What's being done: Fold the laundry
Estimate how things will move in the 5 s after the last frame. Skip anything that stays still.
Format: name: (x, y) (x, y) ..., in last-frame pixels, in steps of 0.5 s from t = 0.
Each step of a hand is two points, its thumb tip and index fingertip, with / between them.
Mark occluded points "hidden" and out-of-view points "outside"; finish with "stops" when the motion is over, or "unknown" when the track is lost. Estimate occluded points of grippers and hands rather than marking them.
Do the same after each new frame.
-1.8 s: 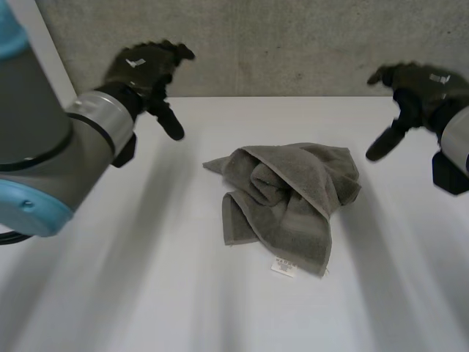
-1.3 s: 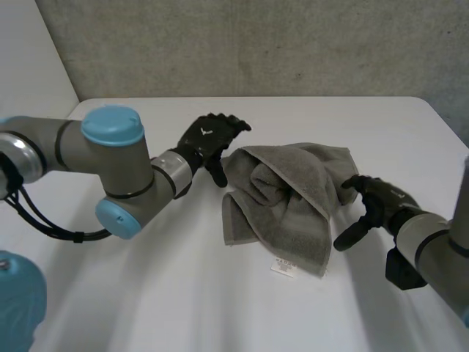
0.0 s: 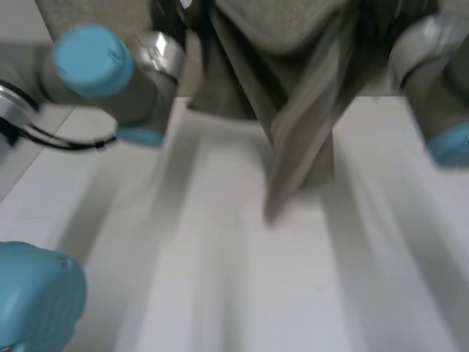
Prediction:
gray towel: (282, 75) (218, 112) (234, 191) (254, 195) (256, 196) (256, 196) (256, 196) (256, 196) (256, 196) (260, 194) (264, 197)
left hand: (192, 22)/(196, 9) (139, 78)/(150, 51) (116, 226)/(140, 168) (114, 231)/(140, 170) (144, 235)/(171, 186) (166, 233)/(191, 199) (174, 236)/(197, 210) (175, 241)/(197, 212) (177, 235)/(195, 210) (160, 223)/(178, 200) (110, 216)/(134, 185)
right hand: (361, 38)/(352, 18) (354, 98)/(335, 70) (357, 234)/(330, 203) (411, 227)/(392, 201) (415, 230)/(397, 203) (412, 234)/(394, 207) (411, 232)/(394, 207) (412, 228)/(397, 204) (413, 228)/(398, 204) (418, 225)/(400, 200) (427, 223)/(401, 195)

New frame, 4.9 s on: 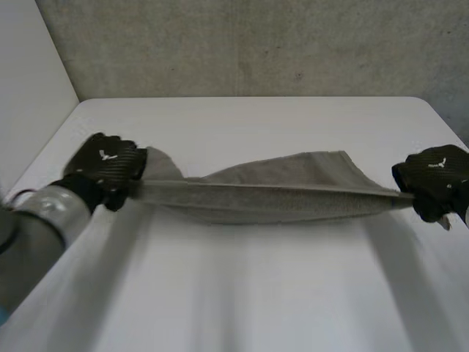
gray towel: (267, 190) (249, 227) (253, 226) (250, 214) (247, 219) (247, 218) (248, 218) (260, 218) (299, 223) (275, 226) (259, 228)
left hand: (117, 206)/(138, 179) (79, 257)/(117, 211) (135, 206)/(151, 182) (139, 183)/(154, 153) (110, 183)/(136, 129) (98, 247)/(125, 187) (110, 260)/(129, 206) (108, 246)/(122, 207) (99, 233)/(121, 162) (120, 215)/(143, 140) (143, 213)/(165, 137)
right hand: (425, 218)/(402, 191) (437, 243)/(394, 209) (388, 209)/(366, 186) (375, 187)/(356, 155) (391, 195)/(367, 141) (393, 254)/(370, 214) (401, 243)/(382, 216) (425, 238)/(406, 208) (468, 210)/(465, 175) (302, 245)/(284, 213) (226, 267)/(201, 236)

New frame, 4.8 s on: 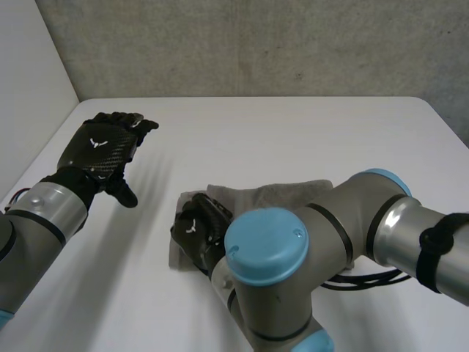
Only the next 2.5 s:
gray towel: (260, 227) (257, 228) (254, 229) (245, 233) (234, 237) (223, 242)
left hand: (133, 204)/(156, 126) (158, 226)/(179, 153) (184, 248)/(202, 181) (189, 254)/(205, 188) (189, 257)/(202, 191) (188, 259)/(200, 193)
right hand: (202, 266)/(176, 236) (262, 269)/(238, 236) (323, 272)/(300, 236) (315, 272)/(292, 229) (289, 271)/(266, 220) (264, 270)/(241, 211)

